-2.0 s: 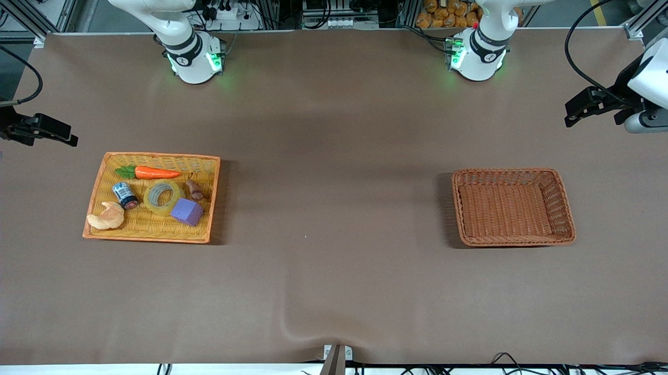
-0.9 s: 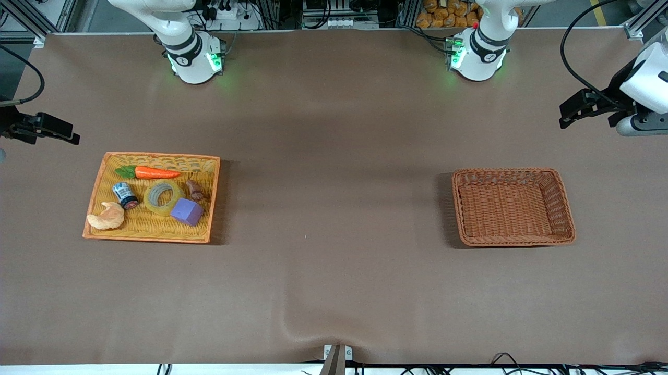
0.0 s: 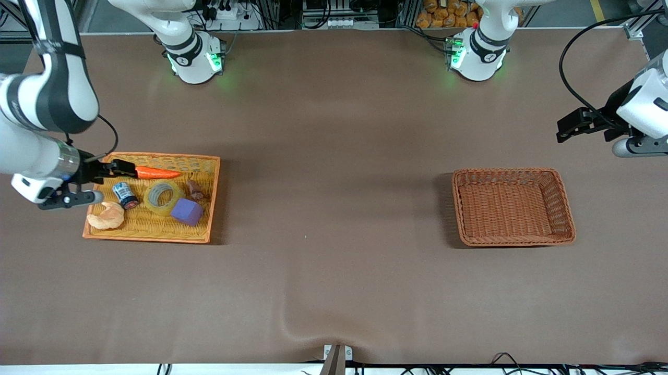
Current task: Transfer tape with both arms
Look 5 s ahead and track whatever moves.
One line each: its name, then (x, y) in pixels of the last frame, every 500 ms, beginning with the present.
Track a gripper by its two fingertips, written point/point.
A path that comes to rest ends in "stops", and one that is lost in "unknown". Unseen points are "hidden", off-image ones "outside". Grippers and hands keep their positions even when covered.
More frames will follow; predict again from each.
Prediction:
yellow tape roll: (164, 197) (164, 197) (164, 197) (164, 197) (164, 197) (164, 198) (157, 200) (161, 204) (243, 204) (324, 206) (335, 207)
robot's left gripper: (561, 139)/(604, 137) (559, 138)/(603, 137) (551, 137)/(595, 137) (537, 136)/(581, 138) (539, 137)/(582, 138) (541, 140)/(584, 141) (540, 145)/(584, 146) (542, 146)/(586, 147) (545, 147)/(588, 147) stops
robot's right gripper: (104, 181)/(135, 175) (128, 191)/(155, 181) (152, 191)/(177, 179) (156, 196)/(178, 180) (158, 194)/(180, 178) (165, 190)/(177, 182) (164, 187)/(169, 183) (154, 190)/(161, 186) (260, 184)/(267, 181) (342, 200)/(349, 198) (345, 203)/(353, 202)

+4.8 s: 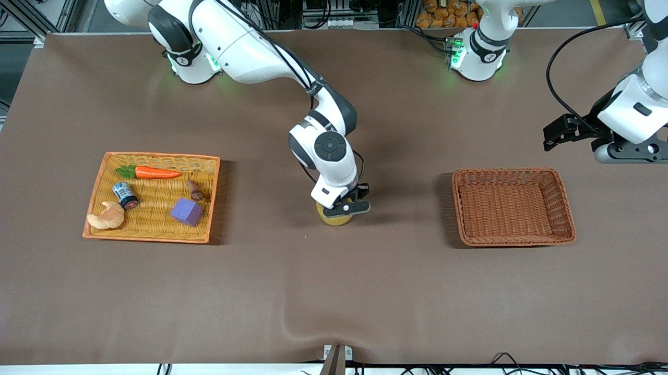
yellow tape roll: (335, 207) (335, 207) (336, 207) (336, 207) (336, 207) (336, 207) (336, 207) (336, 207) (339, 211) (367, 217) (444, 212)
robot's left gripper: (548, 147)/(591, 147) (556, 154)/(598, 152) (569, 176)/(607, 173) (508, 204)/(541, 204) (490, 202)/(521, 200) (406, 195)/(435, 187) (342, 201)/(370, 193) (332, 206)/(358, 200) (344, 210)/(352, 208) (367, 214)/(374, 212) (463, 212)/(470, 210)
robot's right gripper: (346, 203)/(352, 201) (338, 206)/(360, 203) (282, 213)/(316, 209) (223, 208)/(260, 203) (127, 172)/(166, 170) (57, 144)/(98, 139) (42, 130)/(81, 127) (38, 135)/(80, 132) (31, 135)/(74, 133) (29, 135)/(73, 133) (25, 134)/(69, 132)

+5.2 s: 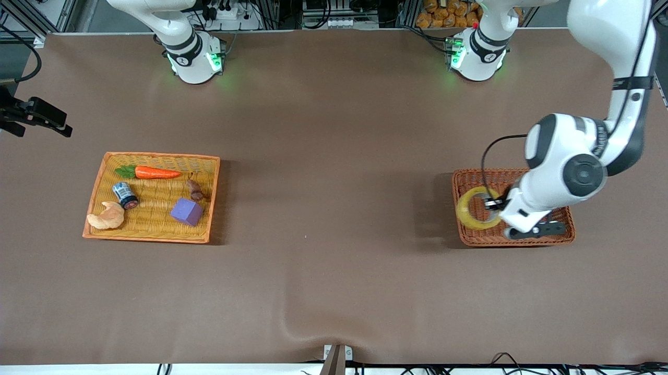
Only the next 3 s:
yellow tape roll: (479, 208) (503, 196) (511, 194) stops
robot's left gripper: (493, 207)/(500, 206) (516, 196)/(523, 195) (524, 195)/(534, 195) (541, 207)/(574, 208) (571, 184)/(615, 186) (585, 147)/(632, 148) (584, 135)/(631, 136)

